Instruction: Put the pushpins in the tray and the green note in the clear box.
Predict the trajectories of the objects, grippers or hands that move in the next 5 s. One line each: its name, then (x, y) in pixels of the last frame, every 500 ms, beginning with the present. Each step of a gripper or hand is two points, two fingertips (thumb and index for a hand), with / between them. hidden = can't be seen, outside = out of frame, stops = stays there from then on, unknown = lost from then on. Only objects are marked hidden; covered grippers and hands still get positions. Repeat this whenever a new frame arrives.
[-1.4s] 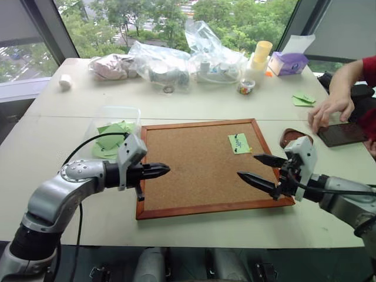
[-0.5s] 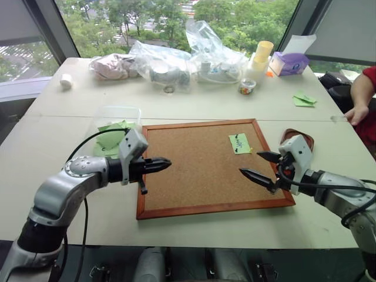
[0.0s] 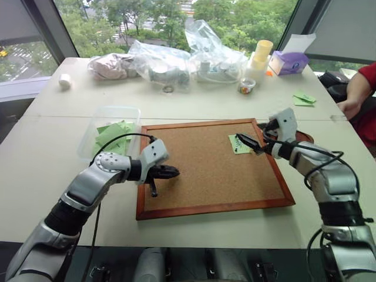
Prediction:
black pushpin: (236, 136) (238, 132) (240, 128) (248, 116) (282, 127) (294, 137) hidden hidden hidden hidden hidden
yellow pushpin: (250, 150) (250, 149) (249, 148) (248, 147) (250, 148) (252, 148) (253, 147) (253, 147) (253, 147) (253, 147) (257, 142)
right gripper: (236, 134)/(257, 125) (237, 131)/(252, 124) (239, 128)/(246, 124) (247, 116)/(250, 115) (281, 127)/(283, 125) (288, 135)/(300, 130) (284, 136)/(304, 130) (273, 139)/(297, 132) (246, 146)/(266, 137) (245, 148)/(256, 144) (254, 142)/(258, 139)
human hand: (347, 119)/(340, 112) (346, 118)/(338, 109) (345, 116)/(337, 106) (343, 115)/(335, 103) (346, 116)/(337, 104) (347, 117)/(338, 105) (348, 118)/(339, 106) (351, 122)/(344, 114) outside outside outside

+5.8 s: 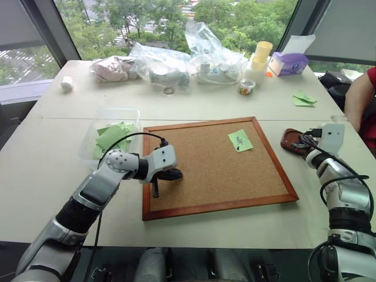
green note: (240, 140) (240, 140) (240, 140) (240, 140) (241, 141) (247, 131) (252, 129) (253, 130) (253, 126) (251, 125) (249, 123)
black pushpin: (239, 149) (239, 149) (239, 149) (238, 149) (238, 148) (244, 134) (246, 124) (246, 120) (247, 116) (246, 115) (243, 115)
left gripper: (183, 176)/(182, 173) (183, 176)/(182, 173) (183, 176)/(182, 173) (183, 176)/(182, 173) (183, 176)/(182, 174) (191, 175)/(188, 167) (215, 141)/(211, 136) (237, 125)/(228, 121) (253, 133)/(236, 126) (255, 132)/(244, 128) (248, 129)/(247, 127)
right gripper: (298, 136)/(301, 135) (281, 136)/(300, 131) (251, 137)/(273, 129) (226, 151)/(241, 143) (236, 148)/(239, 146) (242, 133)/(245, 131) (245, 123)/(247, 121) (244, 120)/(247, 118) (245, 115)/(247, 113) (244, 114)/(246, 112) (242, 115)/(244, 113)
human hand: (357, 131)/(351, 126) (355, 128)/(347, 119) (349, 120)/(341, 112) (348, 119)/(340, 110) (349, 123)/(341, 113) (352, 124)/(343, 114) stops

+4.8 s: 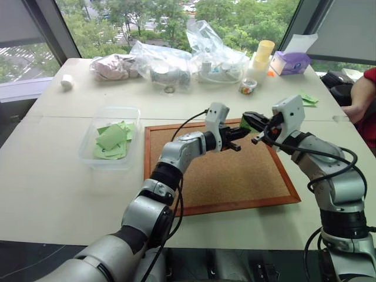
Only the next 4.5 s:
green note: (250, 124) (248, 120) (247, 117) (248, 113) (253, 113) (224, 124) (223, 127) (222, 131) (210, 120) (125, 114)
black pushpin: (244, 115) (242, 116) (242, 110) (241, 104) (266, 95) (302, 115) (302, 131) (298, 137) (296, 140) hidden
left gripper: (250, 131)/(248, 129) (246, 125)/(244, 123) (248, 123)/(246, 121) (250, 120)/(248, 118) (254, 120)/(253, 118) (223, 130)/(222, 128) (219, 132)/(218, 130) (218, 136)/(216, 134) (207, 125)/(205, 123) (123, 118)/(121, 118)
right gripper: (243, 114)/(245, 112) (240, 116)/(243, 114) (240, 110)/(242, 108) (239, 103)/(241, 102) (264, 95)/(267, 93) (300, 115)/(303, 113) (300, 126)/(310, 124) (296, 126)/(314, 124) (295, 120)/(320, 117) (227, 142)/(242, 124)

